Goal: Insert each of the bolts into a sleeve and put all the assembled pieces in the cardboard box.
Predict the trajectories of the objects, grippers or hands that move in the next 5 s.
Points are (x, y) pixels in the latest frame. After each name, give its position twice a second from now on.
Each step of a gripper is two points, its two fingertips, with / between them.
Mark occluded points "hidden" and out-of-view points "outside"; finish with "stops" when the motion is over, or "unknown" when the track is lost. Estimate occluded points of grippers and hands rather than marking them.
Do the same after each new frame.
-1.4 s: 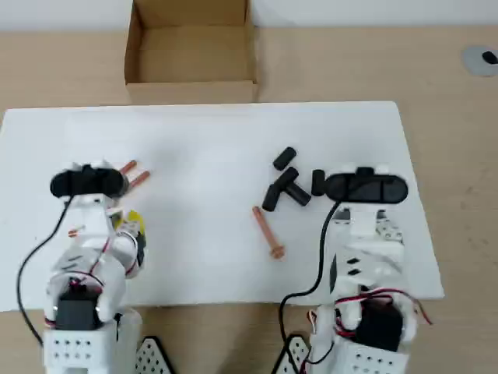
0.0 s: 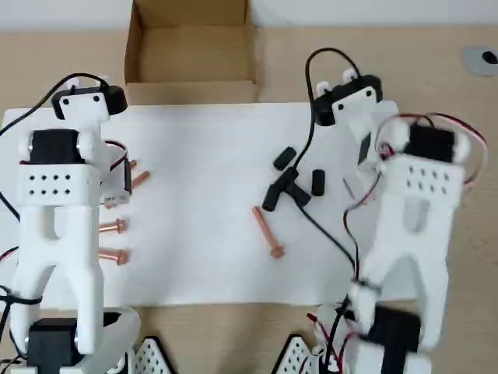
black sleeve: (318, 182) (318, 182) (318, 182) (319, 183) (320, 184) (319, 183) (320, 182) (321, 181) (324, 175) (334, 155) (332, 159)
black sleeve: (297, 194) (297, 194) (297, 194) (295, 197) (289, 203) stops
left gripper: (87, 181)/(117, 179) (93, 193)/(123, 187) (97, 199)/(128, 191) (97, 197)/(128, 188) (98, 192)/(127, 182) (100, 191)/(130, 182) (100, 192)/(129, 184) (100, 192)/(129, 184) (93, 193)/(122, 184) (70, 196)/(96, 184) (78, 188)/(97, 189)
right gripper: (354, 198)/(378, 189) (329, 183)/(354, 178) (308, 182)/(335, 179) (306, 189)/(333, 187) (305, 190)/(333, 188) (307, 188)/(331, 184) (309, 185)/(331, 180) (312, 183)/(329, 178) (315, 178)/(331, 173) (323, 160)/(341, 153) (322, 163)/(339, 156)

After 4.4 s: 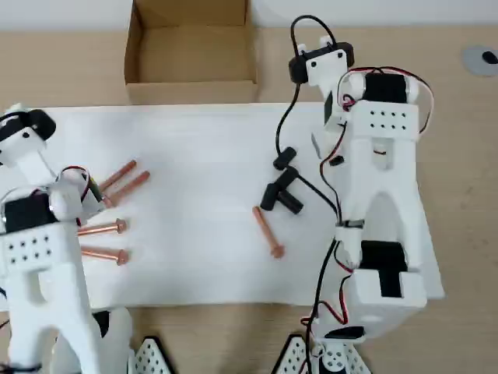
black sleeve: (334, 154) (332, 158) (331, 162) (330, 165) (331, 167) (331, 168) (331, 169) (330, 172) (329, 185) (330, 186) (332, 164)
copper-coloured bolt: (114, 178) (114, 178) (114, 178) (113, 175) (108, 167) (107, 164) (107, 164) (107, 165) (109, 170) (110, 177) (97, 164)
copper-coloured bolt: (127, 189) (127, 189) (127, 189) (133, 193) (148, 202) (165, 205) (184, 205) (199, 204) stops
left gripper: (68, 197)/(96, 183) (76, 190)/(97, 188) (84, 182)/(98, 193) (89, 179)/(99, 198) (89, 182)/(99, 202) (86, 178)/(94, 199) (82, 170)/(87, 192) (80, 163)/(83, 187) (88, 166)/(91, 188) (88, 170)/(88, 182) (79, 150)/(75, 163)
right gripper: (323, 159)/(341, 152) (322, 162)/(340, 156) (321, 166)/(338, 159) (321, 168)/(338, 162) (321, 170)/(338, 164) (321, 171)/(338, 165) (321, 171)/(338, 165) (320, 174)/(337, 168) (319, 186)/(336, 180) (320, 188)/(337, 181) (322, 167)/(339, 161)

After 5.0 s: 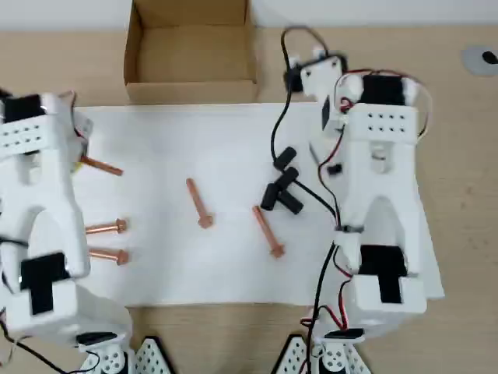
black sleeve: (332, 164) hidden (370, 126) (338, 183) (230, 187) (197, 204) (183, 213) (183, 212) (185, 214) (186, 212) (186, 208)
copper-coloured bolt: (97, 164) (82, 186) (109, 211) (120, 199) (121, 171) (161, 154) (149, 166) (143, 198) (165, 200) (158, 193) (154, 179)
left gripper: (79, 150)/(75, 163) (67, 173)/(74, 173) (101, 185)/(114, 182) (106, 178)/(119, 173) (107, 148)/(121, 141) (150, 137)/(167, 139) (131, 150)/(152, 149) (120, 184)/(142, 178) (143, 185)/(166, 182) (135, 178)/(158, 174) (130, 167)/(154, 161)
right gripper: (322, 167)/(339, 161) (355, 112)/(376, 105) (360, 139)/(383, 133) (328, 182)/(349, 181) (221, 189)/(238, 179) (188, 208)/(204, 193) (172, 218)/(189, 202) (172, 217)/(189, 201) (175, 219)/(191, 203) (176, 217)/(192, 201) (176, 213)/(192, 197)

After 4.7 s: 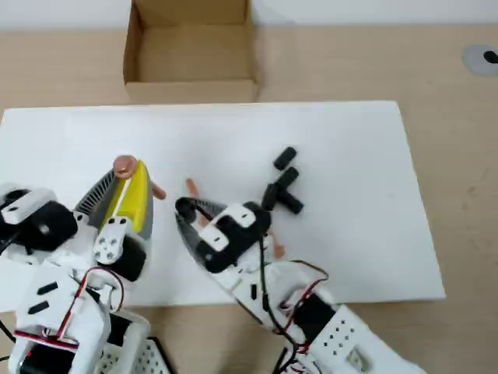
black sleeve: (186, 210) (185, 206) (186, 207) (187, 208) (189, 209) (193, 211) (204, 201) (220, 175) hidden hidden hidden
copper-coloured bolt: (142, 179) (163, 179) (168, 184) (174, 190) (181, 197) (188, 204) (199, 196) (221, 145) hidden hidden hidden
left gripper: (116, 168)/(140, 161) (139, 166)/(163, 161) (147, 170)/(170, 167) (155, 174)/(177, 173) (162, 183)/(184, 186) (167, 193)/(192, 198) (141, 183)/(172, 183) (86, 151)/(116, 141) (96, 167)/(125, 156) (107, 195)/(136, 184) (108, 203)/(138, 192)
right gripper: (177, 215)/(193, 199) (176, 212)/(192, 196) (177, 213)/(193, 196) (179, 213)/(194, 197) (182, 213)/(196, 197) (185, 214)/(199, 197) (193, 201)/(208, 184) (212, 149)/(228, 136) (213, 63)/(228, 58) (215, 49)/(229, 45) (220, 60)/(240, 54)

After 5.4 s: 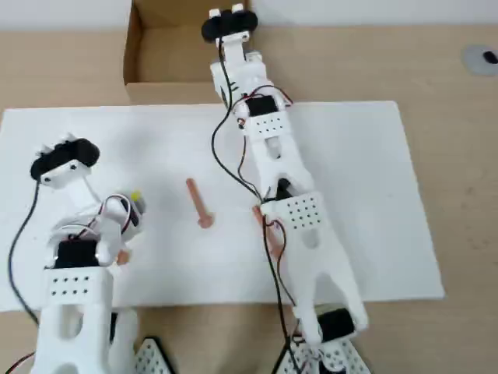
left gripper: (108, 203)/(138, 192) (108, 203)/(138, 192) (110, 208)/(139, 196) stops
right gripper: (219, 65)/(247, 57) (226, 48)/(258, 43) (251, 99)/(280, 91) (276, 149)/(302, 139) (285, 164)/(307, 160) (282, 156)/(303, 163) (281, 153)/(301, 163) (282, 156)/(303, 160) (277, 156)/(299, 157) (268, 162)/(291, 154) (271, 169)/(291, 153)

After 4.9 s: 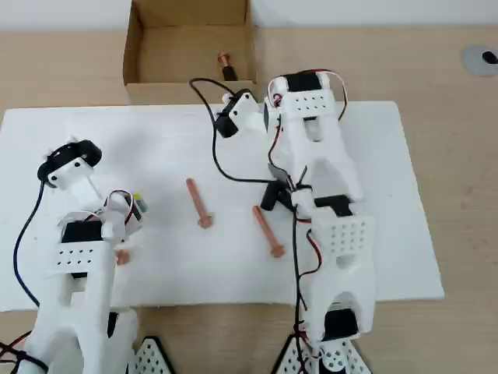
black sleeve: hidden hidden hidden hidden (285, 160) (286, 160) (280, 157) (276, 154) (274, 153) (273, 157) (272, 158)
right gripper: (272, 169)/(292, 153) (268, 169)/(287, 153) (264, 169)/(283, 152) (266, 166)/(282, 147) (280, 164)/(286, 142) (284, 170)/(284, 146) (282, 167)/(280, 145) (279, 163)/(278, 144) (278, 161)/(277, 144) (279, 164)/(275, 148) (276, 164)/(273, 150)

